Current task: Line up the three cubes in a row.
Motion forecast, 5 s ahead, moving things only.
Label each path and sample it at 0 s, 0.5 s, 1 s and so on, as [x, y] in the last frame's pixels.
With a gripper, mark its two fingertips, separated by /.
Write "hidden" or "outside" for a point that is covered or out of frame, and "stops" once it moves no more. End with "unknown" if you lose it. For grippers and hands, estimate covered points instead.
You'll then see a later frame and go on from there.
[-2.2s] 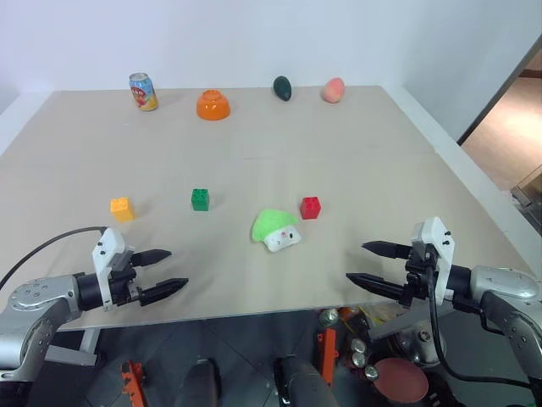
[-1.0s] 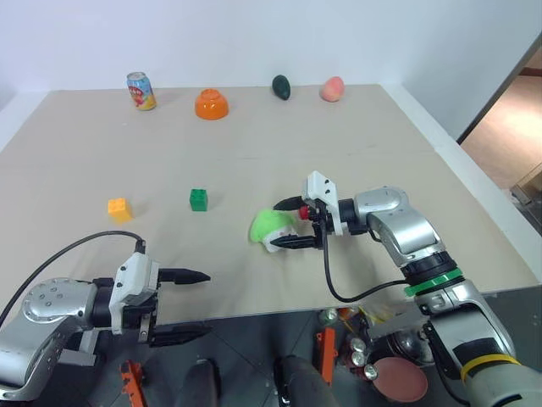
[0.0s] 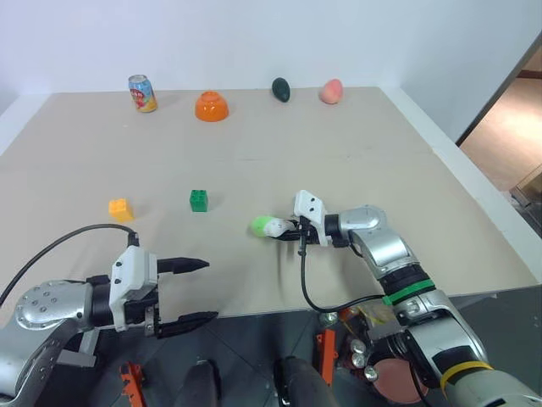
green and white plush toy: [271, 227] [323, 217] [380, 197] [405, 195] [395, 197] stops
red cube: hidden hidden [309, 208] [309, 208] [309, 208] [309, 208] [309, 208] [309, 208] [305, 212] [296, 224] [287, 235]
left gripper: [209, 264]/[218, 314] [226, 260]/[233, 306] [240, 256]/[245, 301] [245, 254]/[250, 298] [244, 249]/[249, 291] [238, 237]/[247, 275] [231, 226]/[245, 261] [224, 223]/[240, 256] [211, 227]/[229, 260] [191, 240]/[208, 274] [171, 254]/[187, 287]
right gripper: [273, 223]/[269, 236] [325, 212]/[317, 224] [383, 191]/[368, 201] [419, 173]/[390, 174] [384, 181]/[352, 195] [353, 197]/[323, 215] [333, 205]/[304, 224] [320, 202]/[296, 220] [308, 202]/[289, 220] [299, 214]/[286, 233] [290, 226]/[284, 246]

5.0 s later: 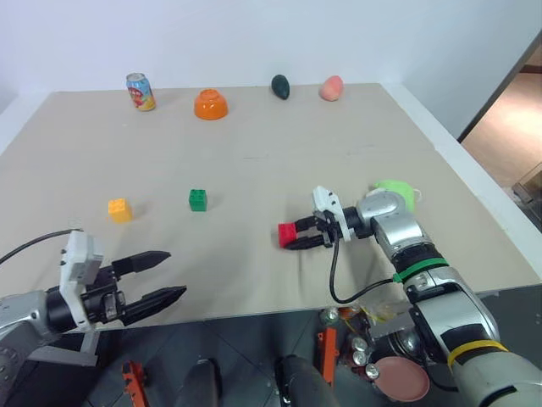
green cube: [199, 200] [199, 200] [199, 200] [199, 200] [199, 200] [199, 200] [201, 200] [211, 199] [221, 199] [231, 229] [240, 244]
left gripper: [171, 254]/[187, 287] [166, 250]/[184, 282] [167, 246]/[188, 275] [176, 240]/[200, 262] [182, 231]/[211, 237] [178, 222]/[208, 217] [188, 212]/[217, 211] [200, 205]/[225, 209] [213, 197]/[233, 207] [226, 223]/[241, 240] [237, 236]/[248, 256]
right gripper: [290, 226]/[284, 246] [299, 219]/[297, 246] [312, 204]/[315, 238] [309, 178]/[306, 215] [291, 158]/[276, 194] [289, 165]/[273, 200] [287, 169]/[272, 204] [293, 185]/[281, 222] [298, 201]/[290, 240] [316, 214]/[306, 252] [323, 218]/[312, 256]

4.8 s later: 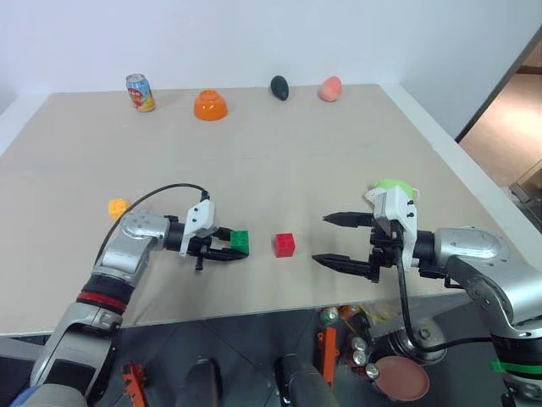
yellow cube: [121, 209] [121, 209] [121, 209] hidden [121, 209] [121, 209] [121, 209] [121, 209] [134, 182] [170, 202] [197, 234]
left gripper: [236, 234]/[248, 254] [237, 240]/[247, 259] [246, 229]/[251, 264] [207, 210]/[211, 246] [135, 207]/[168, 215] [85, 202]/[121, 198] [102, 212]/[139, 210] [111, 213]/[130, 212] [124, 187]/[145, 186] [162, 202]/[181, 214] [191, 227]/[202, 247]
right gripper: [323, 218]/[312, 256] [324, 218]/[312, 255] [320, 215]/[310, 254] [310, 198]/[303, 240] [263, 200]/[254, 238] [256, 198]/[248, 236] [263, 198]/[253, 235] [268, 196]/[258, 232] [279, 191]/[267, 227] [329, 210]/[322, 248] [325, 216]/[316, 254]

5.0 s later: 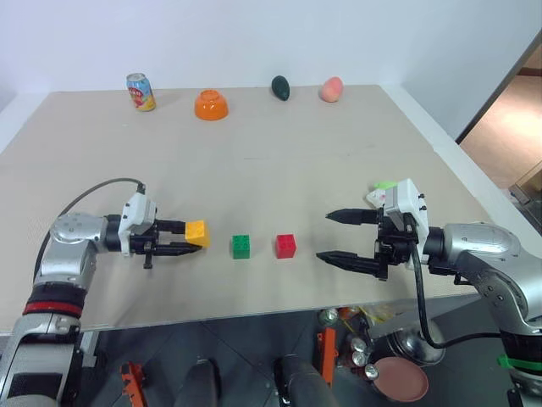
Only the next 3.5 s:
yellow cube: [197, 234] [198, 239] [199, 248] stops
left gripper: [191, 227]/[202, 247] [193, 233]/[202, 251] [195, 242]/[202, 261] [196, 243]/[203, 262] [198, 241]/[206, 259] [202, 234]/[202, 268] [155, 216]/[166, 242] [129, 206]/[158, 220]
right gripper: [325, 216]/[316, 254] [328, 216]/[317, 254] [328, 213]/[316, 251] [328, 212]/[316, 250] [325, 212]/[313, 250] [324, 210]/[313, 248] [329, 206]/[313, 237] [341, 208]/[316, 227]

